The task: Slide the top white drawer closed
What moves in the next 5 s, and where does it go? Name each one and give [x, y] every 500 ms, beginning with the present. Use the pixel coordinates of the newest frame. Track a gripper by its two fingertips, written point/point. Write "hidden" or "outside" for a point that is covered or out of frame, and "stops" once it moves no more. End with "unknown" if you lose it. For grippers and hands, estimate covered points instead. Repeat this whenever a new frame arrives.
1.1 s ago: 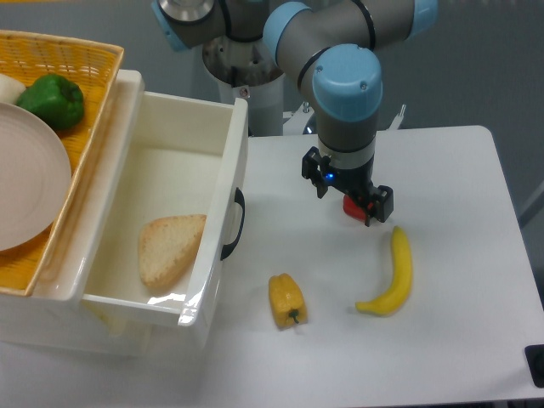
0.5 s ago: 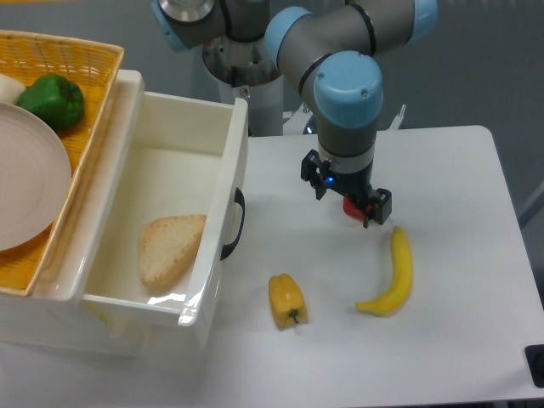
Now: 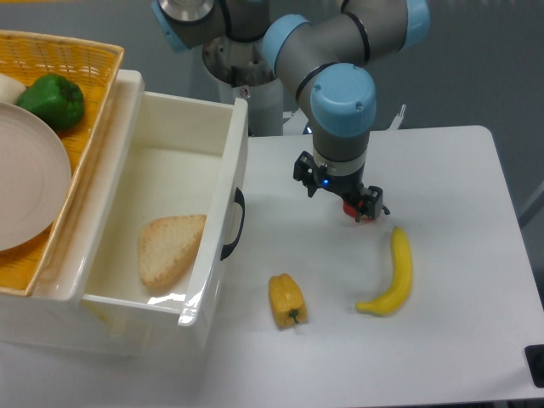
white drawer with black handle: [170, 211] [170, 211] [170, 211] [170, 211] [170, 211] [169, 210] [165, 209] [157, 207] [148, 205] [137, 202] [126, 199]
slice of bread: [169, 249] [169, 249] [169, 249] [169, 249] [169, 249] [169, 249] [164, 248] [156, 246] [146, 244] [134, 241] [120, 239]
gripper: [355, 214]/[311, 192] [355, 216]/[307, 204] [340, 233]/[292, 225] [322, 246]/[275, 237] [308, 250]/[263, 240] [300, 252]/[255, 240] [294, 252]/[249, 240] [286, 252]/[241, 239] [278, 251]/[232, 237] [263, 247]/[218, 231] [251, 247]/[205, 230]

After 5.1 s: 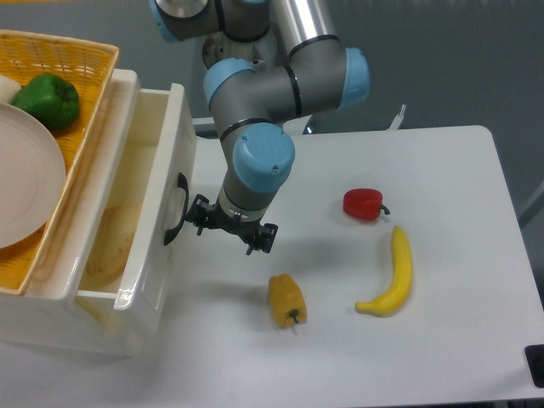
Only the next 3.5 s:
white drawer with black handle: [123, 199] [112, 197] [105, 197] [102, 197] stops
slice of bread: [116, 239] [102, 237] hidden hidden hidden hidden hidden hidden
gripper: [246, 247]/[201, 229] [232, 248]/[187, 228] [222, 251]/[177, 229] [215, 252]/[171, 229] [214, 252]/[170, 230] [218, 252]/[174, 230] [268, 254]/[222, 233] [327, 245]/[286, 218]

